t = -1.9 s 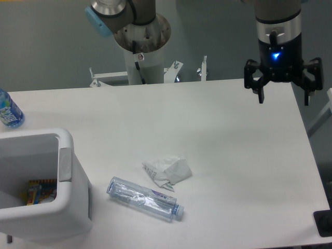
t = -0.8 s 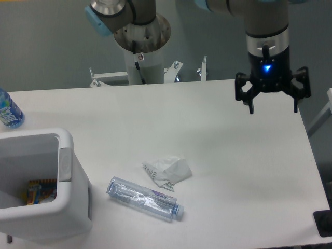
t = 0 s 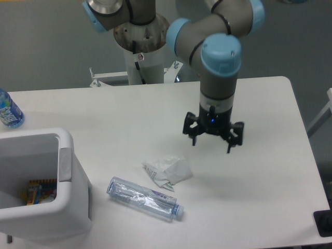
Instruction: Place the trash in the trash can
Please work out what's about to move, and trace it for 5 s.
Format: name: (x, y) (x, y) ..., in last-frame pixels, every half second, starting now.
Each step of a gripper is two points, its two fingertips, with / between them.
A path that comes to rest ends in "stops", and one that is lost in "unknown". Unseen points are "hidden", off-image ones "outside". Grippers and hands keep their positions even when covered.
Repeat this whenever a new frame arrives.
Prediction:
crumpled white plastic wrapper: (168, 172) (168, 172) (168, 172) (166, 175) (167, 181) (177, 167) (177, 180) (139, 182) (77, 183) (26, 187) (31, 191)
gripper: (228, 148)/(196, 142) (203, 169)/(175, 159) (193, 174)/(166, 165) (186, 171)/(170, 165) (181, 170)/(181, 170) (192, 156)/(192, 156) (197, 169)/(197, 169) (159, 166)/(159, 166) (70, 150)/(70, 150) (30, 159)/outside (41, 158)/outside

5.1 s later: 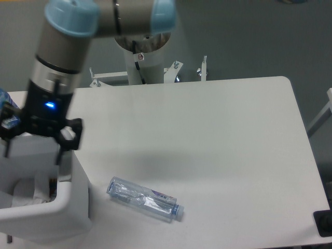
gripper: (48, 160)/(1, 151) (146, 168)/(116, 182) (176, 174)/(157, 196) (188, 180)/(175, 203) (192, 188)/(179, 212) (185, 194)/(172, 217) (179, 196)/(166, 219) (176, 196)/(164, 217) (171, 196)/(160, 214) (170, 196)/(160, 212) (170, 195)/(160, 211)

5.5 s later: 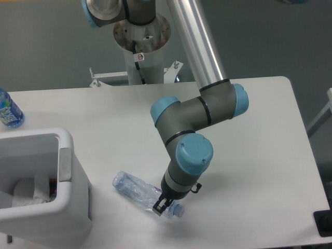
clear empty plastic bottle: (147, 195) (149, 193) (150, 192) (152, 190) (160, 185) (172, 178) (169, 170) (130, 157) (64, 158) (21, 164) (18, 175)
gripper: (171, 194)/(160, 209) (171, 194)/(160, 208) (171, 194)/(161, 207) (174, 191)/(162, 203) (181, 186)/(167, 197) (198, 176)/(180, 186) (201, 163)/(179, 168) (167, 153)/(137, 153) (77, 151)/(43, 146) (33, 168)/(1, 161) (40, 173)/outside

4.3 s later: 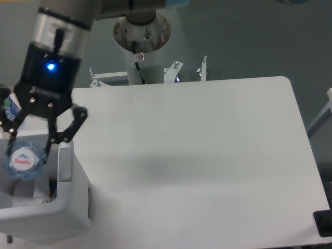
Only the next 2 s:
clear empty plastic bottle: (25, 160) (16, 168) (29, 187) (38, 197) (37, 197)
gripper: (47, 160)/(14, 153) (28, 174)/outside (49, 172)/(0, 161) (111, 163)/(62, 161) (187, 137)/(143, 139)

